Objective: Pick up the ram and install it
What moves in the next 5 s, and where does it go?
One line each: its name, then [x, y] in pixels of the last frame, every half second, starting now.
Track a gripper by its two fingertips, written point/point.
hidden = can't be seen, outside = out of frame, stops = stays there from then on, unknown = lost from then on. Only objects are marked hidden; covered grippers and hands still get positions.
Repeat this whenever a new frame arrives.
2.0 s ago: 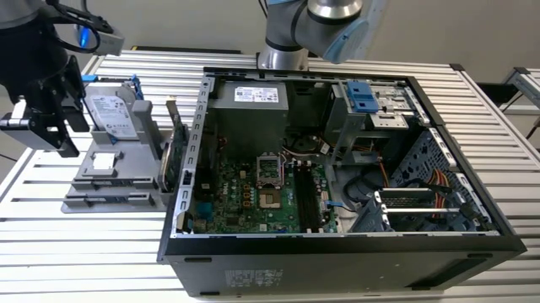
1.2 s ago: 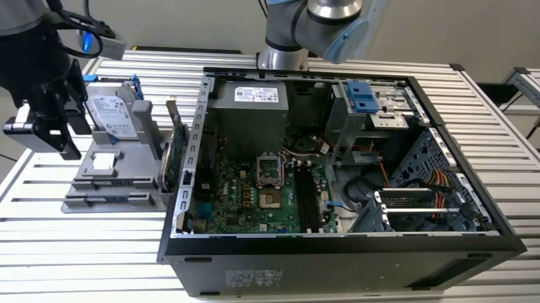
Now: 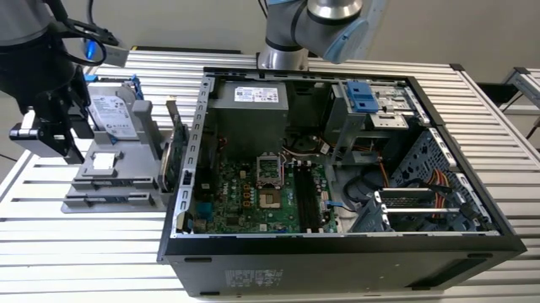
gripper: [87, 123]/[68, 167] [88, 124]/[70, 169] [89, 126]/[71, 171] [90, 127]/[72, 172] [90, 129]/[72, 173] [91, 130]/[73, 174] [92, 131]/[73, 175] [92, 132]/[74, 177] [93, 134]/[75, 178] stops

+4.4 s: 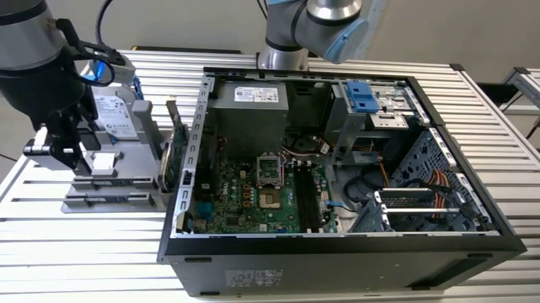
gripper: [94, 135]/[76, 179] [95, 137]/[77, 181] [96, 138]/[78, 182] [97, 140]/[79, 184] [98, 141]/[80, 185] [99, 143]/[81, 187] [100, 145]/[82, 188] [101, 146]/[83, 190] [102, 148]/[84, 191] stops

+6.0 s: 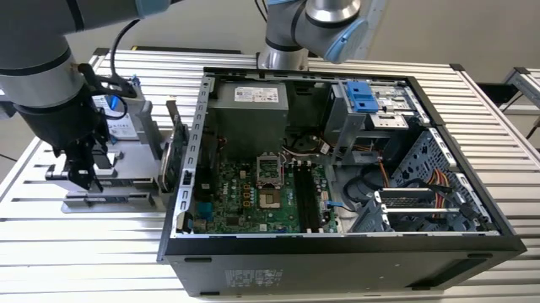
gripper: [106, 155]/[89, 198] [107, 157]/[90, 200] [109, 158]/[93, 201] [110, 159]/[94, 202] [110, 160]/[94, 202] [110, 161]/[95, 203] [111, 162]/[96, 205] stops

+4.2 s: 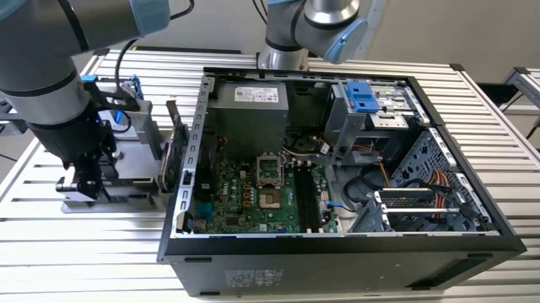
gripper: [112, 165]/[97, 207] [112, 166]/[97, 208] [113, 167]/[98, 209] [113, 168]/[98, 210] [114, 169]/[99, 211] [115, 171]/[100, 212] [115, 172]/[100, 213] [116, 173]/[101, 215] [117, 175]/[102, 216] stops

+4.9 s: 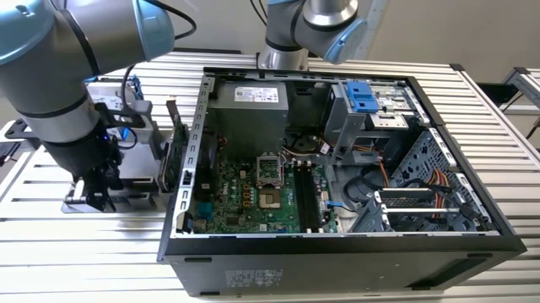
gripper: [117, 177]/[103, 218] [117, 177]/[103, 218] [113, 201]/[113, 201] [113, 201]/[113, 201] [113, 201]/[113, 201] [113, 201]/[113, 201] [113, 201]/[113, 201] [113, 200]/[113, 200] stops

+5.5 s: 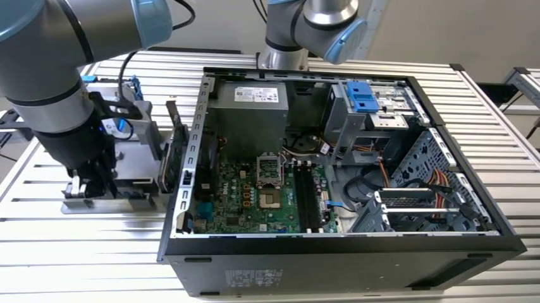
RAM stick: [104, 195] [103, 194] [103, 193] [102, 192] [101, 191] [101, 190] [100, 189] [99, 187] [98, 186] stops
gripper: [109, 195]/[109, 195] [109, 194]/[109, 194] [108, 194]/[108, 194] [107, 192]/[107, 192] [107, 191]/[107, 191] [106, 190]/[106, 190] [105, 189]/[105, 189] [104, 187]/[104, 187] [104, 186]/[104, 186] stops

